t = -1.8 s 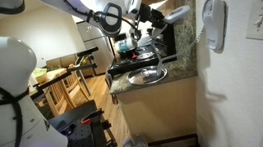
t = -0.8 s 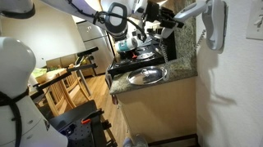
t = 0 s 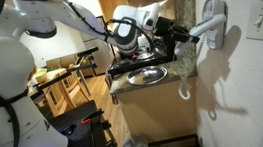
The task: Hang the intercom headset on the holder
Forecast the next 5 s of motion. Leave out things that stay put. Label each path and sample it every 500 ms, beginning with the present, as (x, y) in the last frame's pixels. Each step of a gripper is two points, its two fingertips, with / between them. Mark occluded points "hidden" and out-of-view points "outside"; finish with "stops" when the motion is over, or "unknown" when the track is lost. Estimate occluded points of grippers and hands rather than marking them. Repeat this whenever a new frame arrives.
white corded handset: (199, 32) (204, 34) (197, 40) (195, 43) (192, 35) (185, 32) (185, 28) (194, 25) (195, 25) stops
gripper: (198, 39)/(196, 35) (204, 39)/(201, 36) (197, 48)/(194, 45) (195, 52)/(193, 48) (193, 41)/(191, 38) (187, 34)/(184, 33) (186, 32)/(182, 33) (199, 30)/(194, 31) (203, 29)/(198, 29) (199, 29)/(195, 29) (199, 30)/(195, 30)

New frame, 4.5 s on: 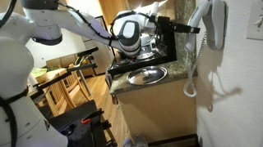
white corded handset: (196, 25) (196, 25) (195, 27) (196, 26) (197, 25) (199, 24) (201, 24) (202, 24) (205, 24) stops
gripper: (199, 29)/(194, 29) (199, 30)/(195, 30) (198, 32)/(194, 32) (198, 31)/(194, 31) (203, 28)/(198, 28) (205, 28)/(200, 28) (205, 29)/(200, 29) (206, 29)/(201, 29) (211, 28)/(205, 28) stops

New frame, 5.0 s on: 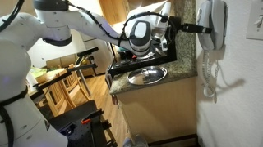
gripper: (211, 30)/(205, 29) (211, 30)/(205, 30) (211, 31)/(205, 31) (211, 30)/(206, 30) (211, 29)/(206, 29) (211, 24)/(206, 24) (211, 26)/(206, 26) (210, 28)/(205, 28) stops

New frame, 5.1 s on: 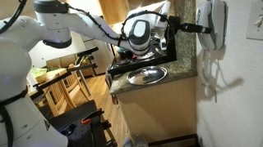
white corded handset: (205, 26) (206, 30) (207, 34) (208, 36) (207, 37) (205, 35) (202, 21) (197, 20) (179, 34) (169, 42) (167, 44)
gripper: (210, 29)/(205, 29) (216, 29)/(210, 29) (218, 28)/(213, 28) (219, 28)/(213, 28) (218, 30)/(213, 29) (215, 25)/(209, 25) (212, 3)/(207, 5) (206, 2)/(202, 4) (184, 21)/(180, 24) (172, 32)/(168, 35) (170, 34)/(167, 37)

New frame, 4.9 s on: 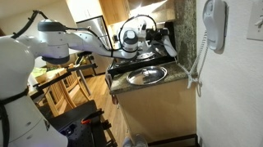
white corded handset: (168, 43) (159, 50) (157, 54) (155, 58) (153, 62) (153, 64) (153, 66) (156, 68) (159, 68) stops
gripper: (171, 33)/(168, 36) (160, 41)/(156, 45) (159, 50)/(155, 55) (162, 60)/(157, 65) (156, 57)/(151, 61) (154, 60)/(149, 63) (156, 64)/(151, 67) (159, 64)/(152, 67) (160, 61)/(152, 66) (163, 56)/(155, 62) (166, 51)/(158, 59)

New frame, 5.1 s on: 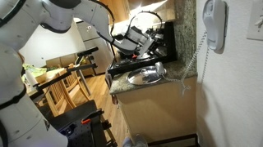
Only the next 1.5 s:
gripper: (166, 48)/(159, 56) (163, 43)/(157, 52) (154, 43)/(149, 53) (140, 43)/(138, 52)

